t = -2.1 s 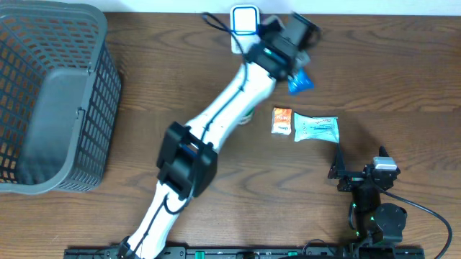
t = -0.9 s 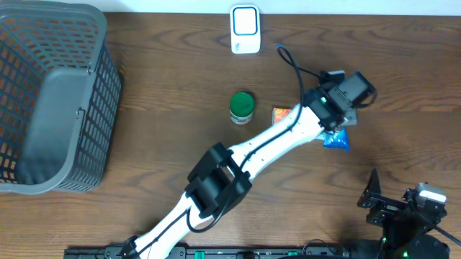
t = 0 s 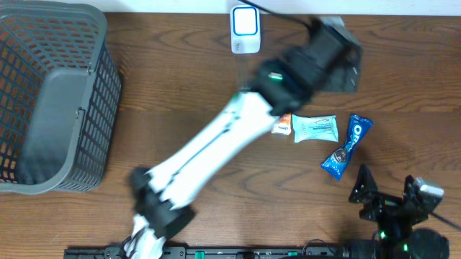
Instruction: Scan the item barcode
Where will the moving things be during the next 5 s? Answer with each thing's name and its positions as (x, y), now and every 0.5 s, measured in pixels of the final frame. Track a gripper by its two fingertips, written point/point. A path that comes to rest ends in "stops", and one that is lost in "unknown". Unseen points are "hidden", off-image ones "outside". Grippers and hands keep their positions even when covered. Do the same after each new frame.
blue Oreo cookie pack: (347, 147) (347, 147) (375, 138) (404, 128) (434, 122) (443, 130) (450, 130) stops
robot's left gripper: (307, 57)/(352, 65) outside outside/(74, 21) outside/(46, 39) outside outside outside outside outside outside outside
robot's right gripper: (364, 165)/(406, 175) (341, 148)/(372, 169) (342, 140)/(368, 155) (360, 152)/(360, 152) (442, 123)/(442, 123) (454, 131)/(454, 131) outside (362, 84)/(387, 107) (285, 100)/(309, 127) (284, 100)/(286, 133) (276, 105)/(276, 135)

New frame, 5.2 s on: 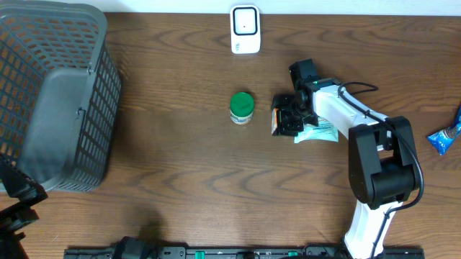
small orange tissue pack: (282, 121) (281, 121) (282, 120) (282, 120) (282, 120) (279, 120) (278, 119) (278, 119) (271, 120) (262, 121) (260, 121)
light teal wipes packet: (316, 128) (318, 128) (324, 127) stops
robot's right gripper: (273, 113)/(274, 134) (275, 104)/(289, 132) (272, 109)/(293, 132) (276, 106)/(300, 127) (297, 115)/(301, 118) (281, 137)/(281, 137) (278, 132)/(278, 132) (302, 116)/(303, 116) (281, 124)/(281, 124) (254, 132)/(265, 136) (248, 120)/(277, 110)

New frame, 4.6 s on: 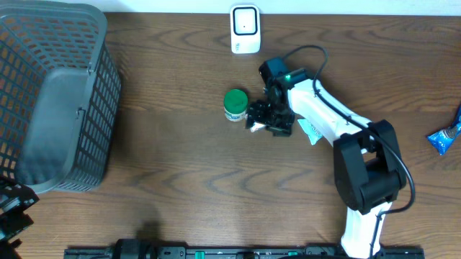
small orange tissue pack: (261, 121) (260, 121) (260, 121) (264, 126) (267, 137) (268, 148) (266, 151) (259, 99) hidden hidden hidden
robot's left gripper: outside outside outside outside outside outside outside/(10, 240) outside/(28, 228) outside/(62, 216) (13, 244)/(72, 218) (12, 249)/(70, 221)
robot's right gripper: (246, 127)/(272, 134) (248, 118)/(276, 106) (246, 121)/(272, 109) (251, 124)/(267, 119) (256, 132)/(273, 130) (256, 148)/(274, 148) (251, 152)/(268, 153) (246, 94)/(263, 96) (245, 9)/(259, 7) (241, 5)/(254, 3) (249, 15)/(260, 14)

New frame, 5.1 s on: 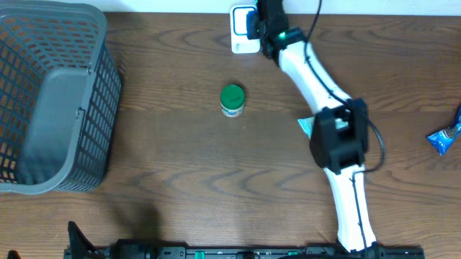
small orange tissue pack: hidden (370, 60) (426, 102) (440, 115) hidden hidden (441, 117) stops
robot's left gripper: (12, 249)/(70, 221) (19, 249)/(76, 223) (29, 242)/(85, 219) (55, 176)/(101, 158) (95, 161)/(133, 148) (125, 163)/(162, 162) (130, 166)/(167, 168) stops
robot's right gripper: (254, 16)/(266, 15) (370, 49)/(383, 51) (437, 94)/(450, 101) (433, 93)/outside (364, 65)/(392, 87) (249, 81)/(281, 86) (237, 95)/(267, 108) (228, 86)/(246, 116) (219, 89)/(231, 121) (224, 92)/(234, 123) (229, 98)/(239, 115)

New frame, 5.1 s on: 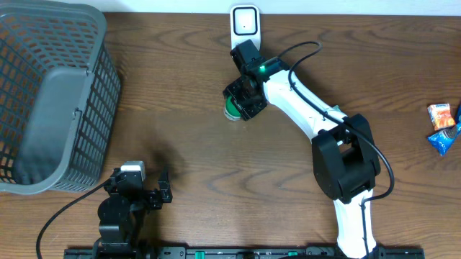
white jar with green lid: (236, 106) (272, 121) (283, 123) (280, 121) (280, 121) (280, 121) (280, 121) (279, 122) (281, 122) (280, 134) (274, 146)
robot's right gripper: (229, 100)/(239, 115) (260, 121)/(279, 123) (276, 129)/(295, 121) (267, 122)/(289, 106) (265, 110)/(303, 113) (269, 108)/(301, 122) (265, 117)/(296, 130) (264, 121)/(294, 133) (270, 123)/(289, 130) (270, 135)/(290, 142) (258, 147)/(278, 154)

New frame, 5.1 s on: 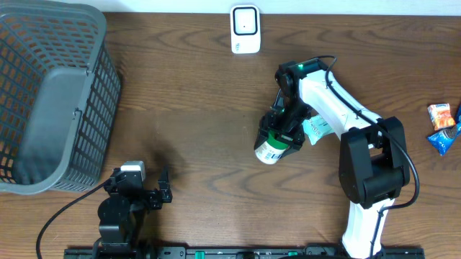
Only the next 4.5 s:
white jar with green lid: (272, 148) (272, 151) (272, 153) hidden hidden hidden hidden hidden (373, 82) (406, 120)
robot's right gripper: (257, 149)/(277, 157) (258, 160)/(279, 168) (249, 148)/(270, 150) (230, 70)/(251, 66) (227, 27)/(248, 20) (238, 6)/outside (239, 18)/(258, 11) (276, 27)/(300, 23) (372, 81)/(394, 90) (398, 120)/(417, 132)

